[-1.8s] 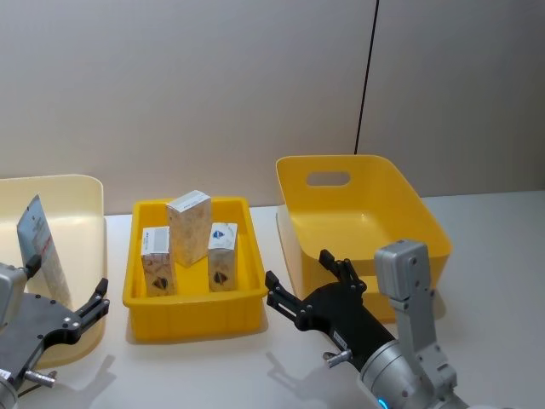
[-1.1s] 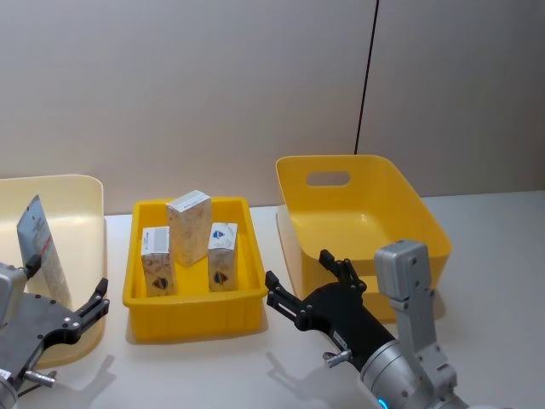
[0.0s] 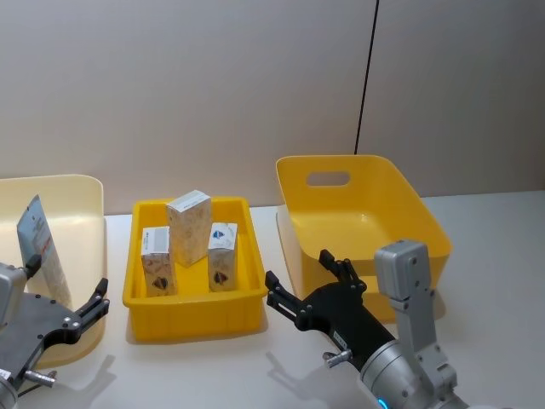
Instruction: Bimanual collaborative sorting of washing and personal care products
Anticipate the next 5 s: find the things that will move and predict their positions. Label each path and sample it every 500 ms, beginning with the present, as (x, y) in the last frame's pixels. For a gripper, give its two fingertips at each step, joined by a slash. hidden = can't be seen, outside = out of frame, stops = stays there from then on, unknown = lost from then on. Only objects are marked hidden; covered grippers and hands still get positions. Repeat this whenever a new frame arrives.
blue and white cleanser tube: (44, 254) (44, 254) (44, 254) (44, 254) (45, 254) (46, 253) (47, 253) (41, 241) (33, 226) (45, 206) (67, 189)
robot's left gripper: (34, 254)/(99, 277) (31, 253)/(97, 276) (1, 252)/(69, 265) outside/(47, 254) outside/(59, 248) (10, 244)/(69, 245) (24, 242)/(60, 243) (32, 242)/(51, 242) (16, 209)/(33, 210) (21, 174)/(38, 176) (62, 165)/(76, 170)

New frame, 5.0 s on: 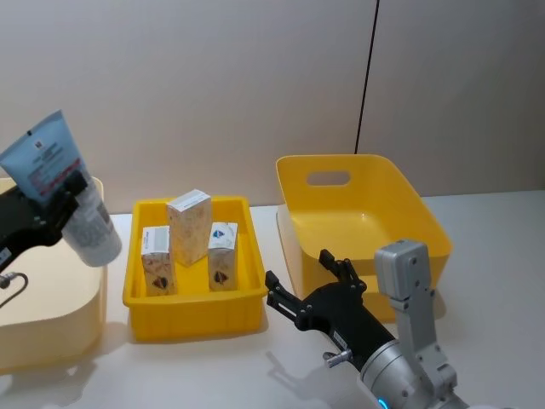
blue and white cleanser tube: (67, 189) (117, 207) (172, 241) (185, 250) (198, 258) (199, 259) (200, 260) (199, 261) (197, 261) stops
robot's left gripper: (62, 165)/(76, 170) (118, 182)/(130, 189) (178, 213)/(187, 223) (198, 226)/(207, 237) (204, 230)/(213, 242) stops
robot's right gripper: (269, 277)/(321, 255) (269, 278)/(321, 255) (266, 280)/(317, 256) (253, 296)/(301, 264) (251, 327)/(291, 286) (253, 358)/(283, 305) (244, 333)/(276, 280) (218, 321)/(252, 267) (193, 321)/(228, 267) (176, 320)/(212, 268) (176, 310)/(200, 275)

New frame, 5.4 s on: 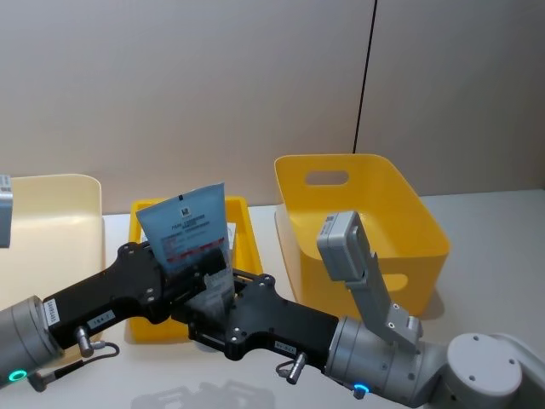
blue and white cleanser tube: (193, 263) (208, 260) (245, 251) (317, 217) (344, 190) (371, 163) (375, 164) (366, 179) (352, 217) (344, 228) (342, 230)
robot's left gripper: (206, 228)/(219, 247) (199, 219)/(227, 258) stops
robot's right gripper: (176, 307)/(197, 277) (181, 304)/(199, 279) (229, 287)/(248, 265) (294, 246)/(315, 229) (350, 180)/(374, 167) (359, 169)/(383, 158) (355, 189)/(378, 180) (345, 199)/(367, 191) (331, 206)/(372, 192) (326, 208)/(375, 192) (318, 196)/(366, 178)

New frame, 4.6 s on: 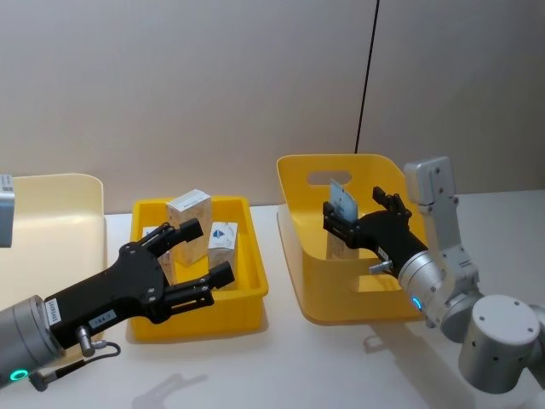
blue and white cleanser tube: (342, 228) (342, 231) (343, 233) (345, 235) (358, 227) (353, 210) (358, 217) (361, 222) stops
yellow bin with handle slots: (362, 237) (362, 237) (362, 237) (363, 238) (372, 223) stops
robot's left gripper: (197, 217)/(228, 260) (197, 217)/(228, 260) (197, 217)/(228, 260) (193, 220)/(226, 262) (168, 232)/(210, 268) (136, 241)/(185, 273) (100, 248)/(154, 276) (57, 252)/(118, 277) (34, 254)/(99, 277) stops
robot's right gripper: (326, 208)/(374, 191) (316, 193)/(365, 173) (311, 189)/(360, 167) (301, 206)/(351, 184) (271, 274)/(323, 251) (269, 278)/(321, 256) (269, 278)/(321, 255) (269, 277)/(321, 255) (269, 278)/(321, 255) (267, 279)/(319, 256) (252, 266)/(302, 243)

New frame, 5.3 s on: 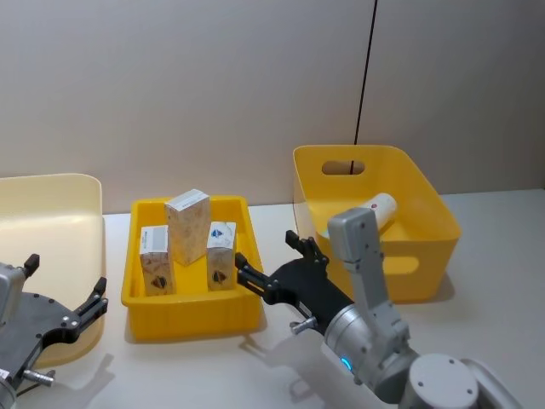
small carton with blue logo: (222, 256) (222, 256) (222, 256) (222, 256) (222, 256) (221, 255) (220, 254) (222, 228) (232, 185) (281, 123) (332, 105)
robot's right gripper: (239, 259)/(288, 236) (216, 259)/(263, 236) (198, 259)/(244, 235) (196, 249)/(244, 227) (196, 245)/(243, 224) (206, 239)/(233, 227) (210, 237)/(230, 228) (211, 218)/(233, 208) (223, 166)/(245, 157) (269, 100)/(293, 92) (339, 76)/(366, 71)

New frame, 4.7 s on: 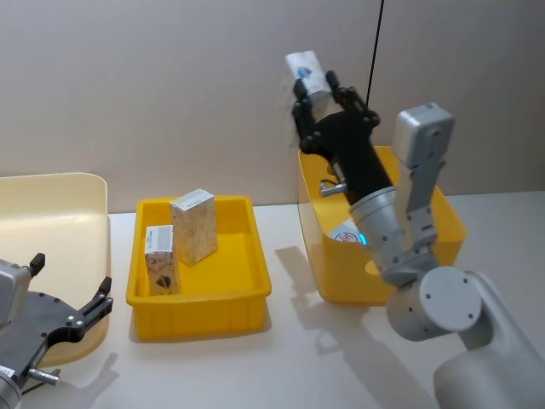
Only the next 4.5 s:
small carton with blue logo: (306, 100) (349, 109) (385, 124) (387, 162) (376, 194) (369, 220) (364, 235) (356, 238) (352, 239) hidden
robot's right gripper: (298, 83)/(324, 76) (358, 82)/(385, 77) (381, 106)/(408, 103) (380, 143)/(406, 141) (369, 177)/(393, 174) (360, 191)/(385, 188) (346, 196)/(395, 190) (341, 195)/(396, 188) (327, 173)/(383, 164) (316, 170)/(372, 158)

